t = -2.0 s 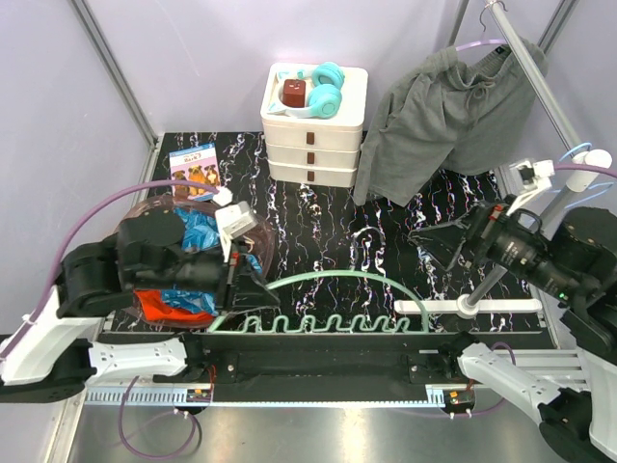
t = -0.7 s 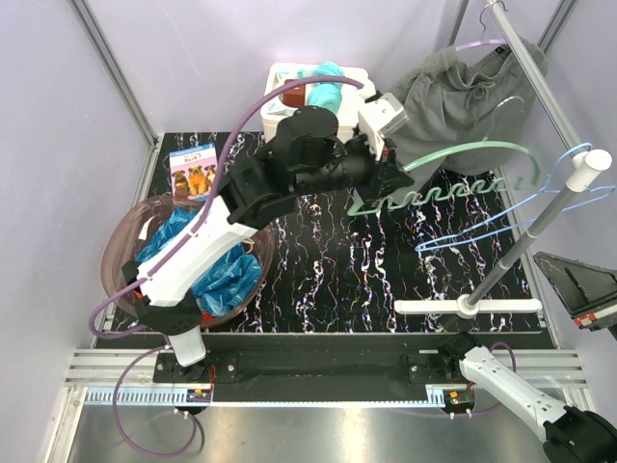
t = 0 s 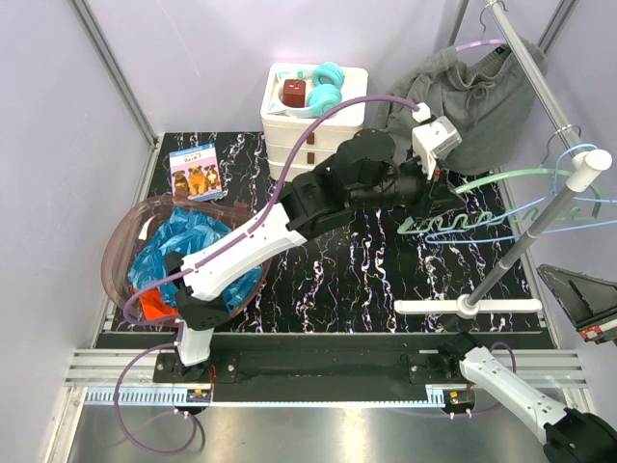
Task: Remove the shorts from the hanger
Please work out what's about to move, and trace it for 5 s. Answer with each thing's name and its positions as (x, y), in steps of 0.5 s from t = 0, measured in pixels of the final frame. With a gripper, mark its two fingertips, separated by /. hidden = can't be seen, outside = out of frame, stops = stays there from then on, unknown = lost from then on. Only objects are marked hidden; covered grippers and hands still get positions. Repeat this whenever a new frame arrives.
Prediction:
green wavy hanger: (505, 201) (513, 206) (515, 205) (510, 212) (508, 217) (504, 212) (507, 214) (511, 216) (514, 216) (510, 209) (511, 207)
grey drawstring shorts: (447, 121) (447, 121) (447, 121) (447, 121) (447, 121) (447, 121) (448, 121) (454, 128) (450, 139) (439, 144) (385, 169)
purple hanger: (472, 71) (472, 71) (472, 71) (472, 71) (472, 71) (473, 71) (474, 71) (483, 77) (486, 84) (480, 81) (422, 101)
thin blue hanger: (536, 215) (534, 217) (528, 211) (522, 215) (521, 217) (515, 213) (516, 215) (521, 217) (524, 218) (519, 215) (521, 213)
robot's left gripper: (463, 200)/(465, 203) (463, 207)/(469, 216) (432, 167)/(451, 186) (363, 87)/(393, 103) (364, 72)/(391, 91) (382, 67)/(408, 85) (403, 88)/(416, 98) (430, 107)/(432, 109) (436, 103)/(437, 105) (422, 97)/(423, 98) (362, 117)/(364, 119)
robot's right gripper: (540, 265)/(540, 265) (524, 267)/(524, 267) (523, 274)/(523, 274) (477, 262)/(479, 261) (484, 245)/(490, 239) (529, 241)/(536, 233) (508, 235)/(516, 229) (506, 239)/(514, 234) (496, 233)/(505, 228) (497, 239)/(505, 232) (436, 218)/(452, 208)

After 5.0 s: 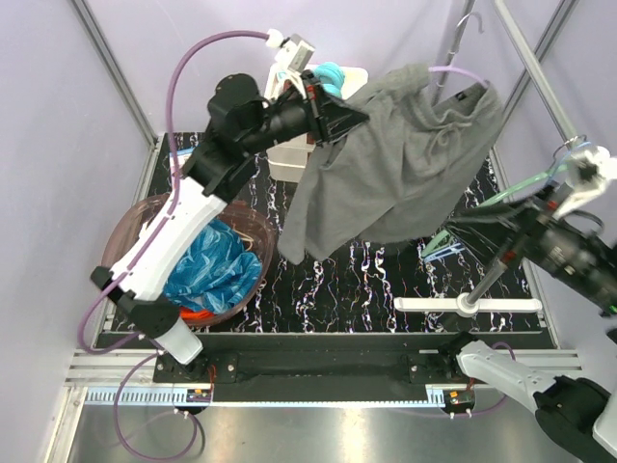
green wavy hanger: (511, 207) (513, 205) (516, 205) (514, 205) (516, 209) (511, 214) (512, 216) (513, 217) stops
grey drawstring shorts: (389, 164) (338, 221) (337, 252) (337, 255) (339, 257) (343, 255) (346, 250) (330, 242) (317, 242) (345, 244) (367, 240)
purple hanger: (426, 95) (378, 165) (378, 198) (381, 202) (387, 207) (389, 207) (392, 205) (387, 195) (374, 190) (378, 192) (386, 196)
robot's left gripper: (367, 112)/(369, 114) (319, 178)/(321, 180) (314, 214)/(316, 216) (317, 217)/(318, 219) (324, 219)/(326, 221) (318, 212)/(324, 218) (288, 229)/(291, 233) (228, 223)/(228, 223) (186, 219)/(186, 219) (248, 194)/(272, 205) (284, 152)/(311, 162)
robot's right gripper: (442, 222)/(457, 212) (403, 167)/(432, 163) (399, 163)/(419, 167) (388, 166)/(407, 169) (391, 168)/(398, 169) (401, 167)/(403, 167) (417, 159)/(419, 159) (415, 152)/(417, 152) (408, 153)/(410, 154) (399, 152)/(401, 151) (393, 160)/(395, 159)

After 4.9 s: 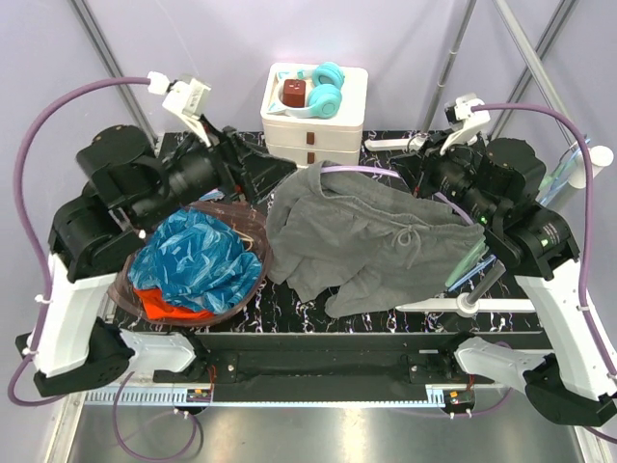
grey drawstring shorts: (366, 239) (369, 244) (370, 245) (370, 250) (358, 251) (362, 252) (358, 250) (343, 247) (327, 248) (279, 252) (229, 215)
purple hanger: (386, 195) (387, 198) (388, 199) (386, 207) (374, 210) (380, 208) (380, 207) (371, 209) (368, 209) (368, 202) (366, 187)
robot's left gripper: (272, 154)/(298, 165) (307, 162)/(333, 171) (305, 170)/(326, 177) (310, 173)/(310, 173) (284, 177)/(284, 177) (297, 163)/(297, 163) (352, 181)/(352, 181) (357, 172)/(357, 172) (343, 179)/(343, 179) (232, 192)/(232, 192) (190, 148)/(190, 148)
robot's right gripper: (393, 159)/(395, 158) (392, 162)/(394, 161) (394, 162)/(396, 161) (399, 169)/(401, 168) (405, 178)/(407, 177) (397, 163)/(398, 162) (381, 169)/(383, 168) (365, 170)/(366, 169) (361, 169)/(362, 169) (394, 173)/(396, 172) (398, 138)/(399, 137)

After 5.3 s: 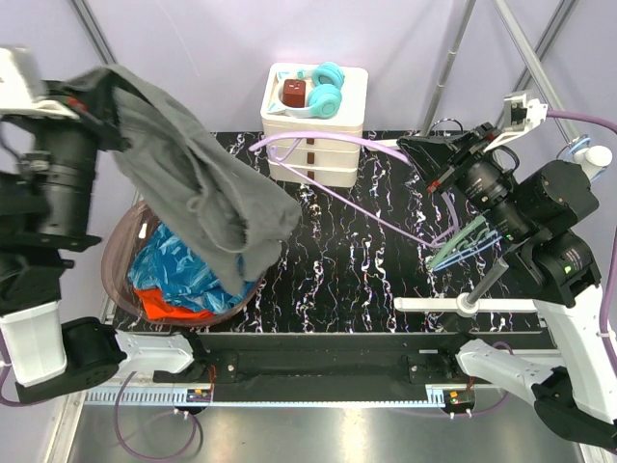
grey drawstring shorts: (201, 183) (164, 207) (198, 251) (204, 259) (203, 265) (199, 266) stops
purple hanger: (364, 176) (365, 184) (363, 195) (355, 200) (353, 208) (355, 221) (356, 232) (345, 209) (382, 159) (471, 141) (514, 158)
robot's left gripper: (111, 71)/(111, 71) (128, 125)/(128, 125) (180, 169)/(180, 169) (177, 234)/(181, 232) (167, 209)/(196, 187) (260, 174)/(278, 185) (312, 225)/(320, 238) (277, 223)/(279, 226) (348, 157)/(349, 159) (429, 137)/(431, 139) (478, 169)/(479, 172)
robot's right gripper: (402, 138)/(403, 138) (398, 146)/(400, 146) (397, 158)/(399, 157) (376, 161)/(377, 160) (372, 166)/(373, 166) (361, 184)/(362, 183) (356, 192)/(357, 191) (374, 178)/(401, 162) (505, 166)/(520, 163) (571, 216)/(571, 216) (591, 224)/(591, 224)

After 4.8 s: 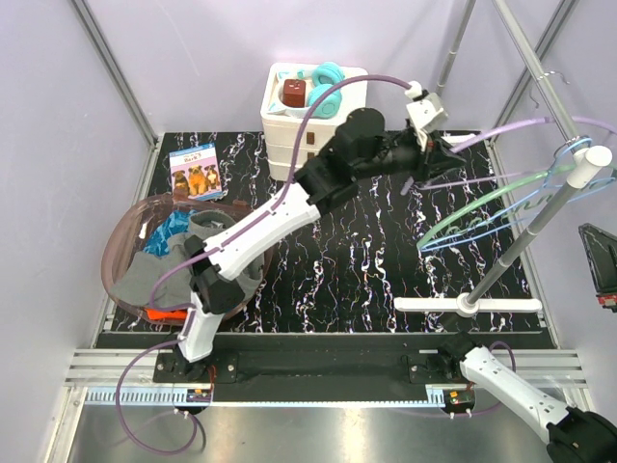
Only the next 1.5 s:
green wavy hanger: (515, 205) (512, 209) (508, 213) (512, 217)
purple hanger: (516, 150) (512, 169) (508, 187) (515, 194)
robot's left gripper: (463, 156)/(465, 159) (475, 182)/(479, 190) (410, 159)/(436, 193) (348, 183)/(373, 212)
robot's right gripper: (585, 224)/(585, 224) (550, 212)/(550, 212) (480, 212)/(489, 210) (493, 231)/(522, 229)

